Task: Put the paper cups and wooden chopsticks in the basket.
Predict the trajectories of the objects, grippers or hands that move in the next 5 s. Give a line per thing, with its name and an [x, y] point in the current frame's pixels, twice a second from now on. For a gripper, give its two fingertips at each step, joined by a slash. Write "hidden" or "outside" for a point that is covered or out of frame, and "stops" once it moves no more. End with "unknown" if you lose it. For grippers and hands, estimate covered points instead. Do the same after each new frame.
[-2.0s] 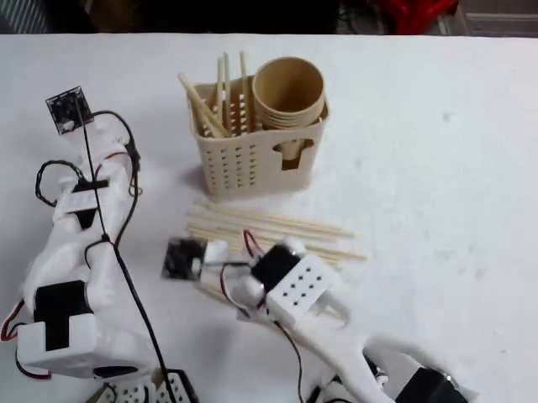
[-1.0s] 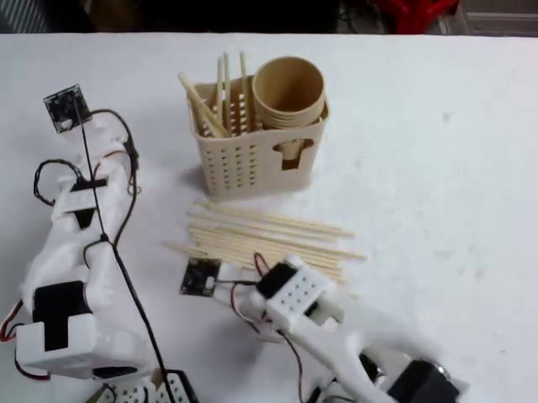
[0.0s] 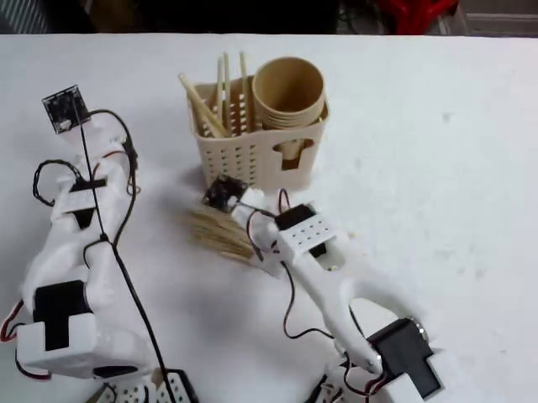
wooden chopstick: [261, 238] [261, 231] [249, 190] [221, 136] hidden hidden hidden [214, 107] stops
right gripper: [254, 241]/[260, 231] [250, 228]/[254, 223] [234, 184]/[240, 179] [201, 115]/[212, 108] [184, 78]/[202, 68] [167, 41]/[192, 29] [197, 149]/[218, 129] [227, 225]/[239, 203] [240, 242]/[249, 221] [245, 240]/[252, 227] [250, 237]/[254, 229]

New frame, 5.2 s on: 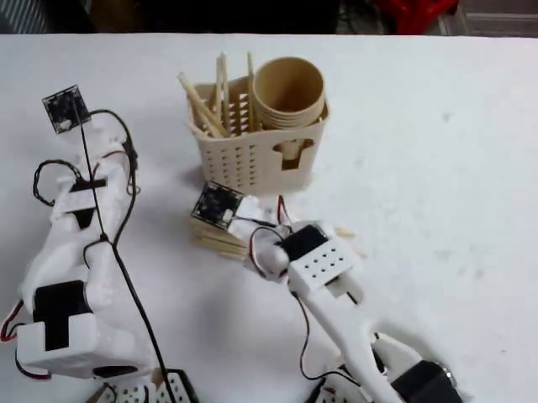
wooden chopstick: [267, 238] [267, 238] [266, 233] [263, 224] [268, 243] [266, 246] [262, 238] [257, 228] [252, 219] [217, 138] [190, 67]
wooden chopstick: [274, 259] [274, 259] [274, 259] [274, 259] [274, 263] [274, 266] [275, 269] [276, 271] stops
right gripper: [251, 238]/[256, 230] [251, 239]/[257, 230] [252, 234]/[258, 225] [254, 223]/[259, 217] [255, 247]/[261, 233] [253, 246]/[257, 237] [250, 237]/[255, 230] [247, 228]/[252, 221] [244, 218]/[250, 212] [216, 144]/[223, 138] [179, 61]/[188, 55]

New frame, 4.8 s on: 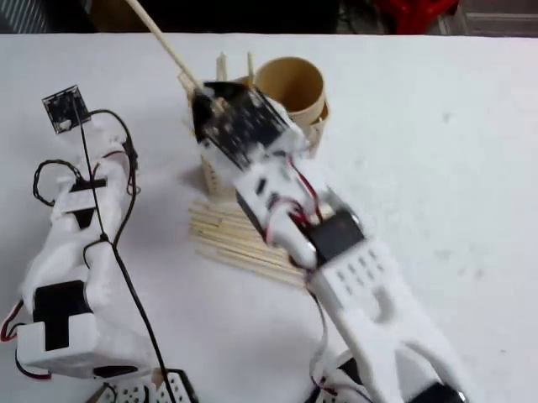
wooden chopstick: [192, 80] [204, 65] [218, 95] [220, 116] stops
wooden chopstick: [276, 261] [276, 261] [276, 261] [276, 261] [276, 261] [276, 261] [275, 260] [273, 256] [271, 254] [270, 249] [269, 243]
right gripper: [196, 90]/[203, 83] [196, 61]/[205, 56] [208, 67]/[225, 56] [222, 142]/[244, 127] [235, 234]/[250, 217] [236, 266]/[243, 246] [240, 264]/[246, 247] [242, 254]/[246, 243] [250, 251]/[254, 243] [253, 246]/[257, 239] [256, 240]/[260, 234]

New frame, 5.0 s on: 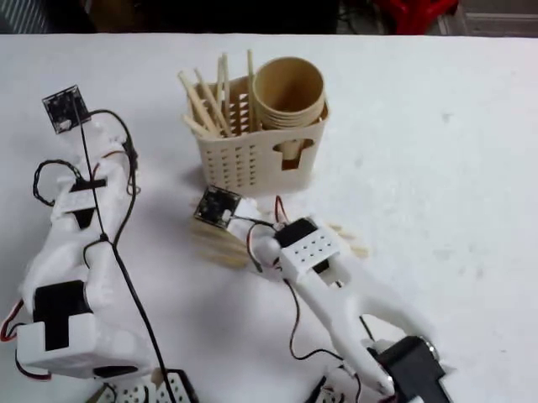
wooden chopstick: [269, 243] [244, 179] [219, 114] [193, 49] [223, 93] [231, 108] stops
right gripper: [256, 240]/[260, 234] [230, 171]/[236, 165] [204, 102]/[213, 97] [178, 33]/[189, 28] [195, 38]/[216, 28] [210, 94]/[226, 82] [226, 171]/[238, 156] [242, 248]/[250, 230] [246, 248]/[251, 238] [255, 225]/[261, 216] [258, 243]/[266, 228]

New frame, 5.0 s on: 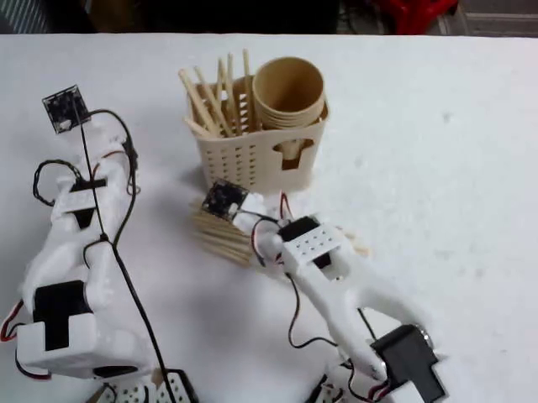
wooden chopstick: [272, 252] [272, 252] [272, 252] [272, 252] [272, 252] [272, 252] [274, 245] [282, 242] [254, 165] [205, 66] hidden
right gripper: [258, 243]/[266, 228] [258, 244]/[265, 232] [258, 244]/[263, 235] [255, 244]/[261, 234] [257, 236]/[263, 226] [257, 242]/[264, 229] [257, 238]/[262, 231] [260, 229]/[265, 224] [238, 153]/[248, 147] [189, 53]/[200, 47] [186, 44]/[203, 33]

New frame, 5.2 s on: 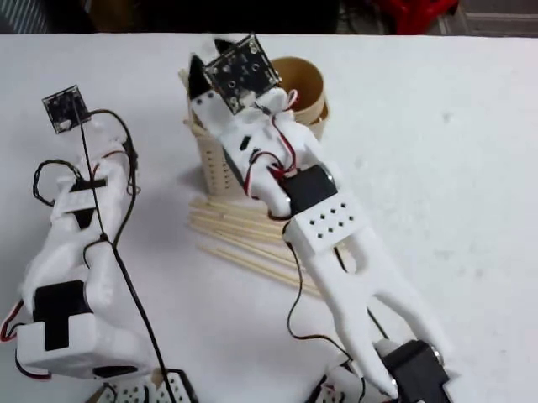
wooden chopstick: [277, 273] [277, 273] [277, 273] [277, 273] [274, 257] [273, 239] hidden [175, 283] [176, 285] [183, 285] [189, 284]
left gripper: [118, 153]/[131, 149] [118, 153]/[131, 149] [118, 153]/[131, 149] [118, 153]/[131, 149] [118, 153]/[131, 149] [118, 153]/[131, 149] [118, 153]/[131, 149] [118, 153]/[131, 149] [102, 154]/[115, 150] [91, 152]/[103, 147] [90, 149]/[103, 144]
right gripper: [193, 54]/[214, 39] [256, 216]/[272, 201] [250, 264]/[258, 244] [250, 264]/[256, 249] [258, 250]/[262, 242] [259, 231]/[264, 225] [224, 115]/[230, 111] [224, 159]/[229, 151] [218, 256]/[220, 241] [208, 279]/[207, 260] [210, 280]/[208, 262]

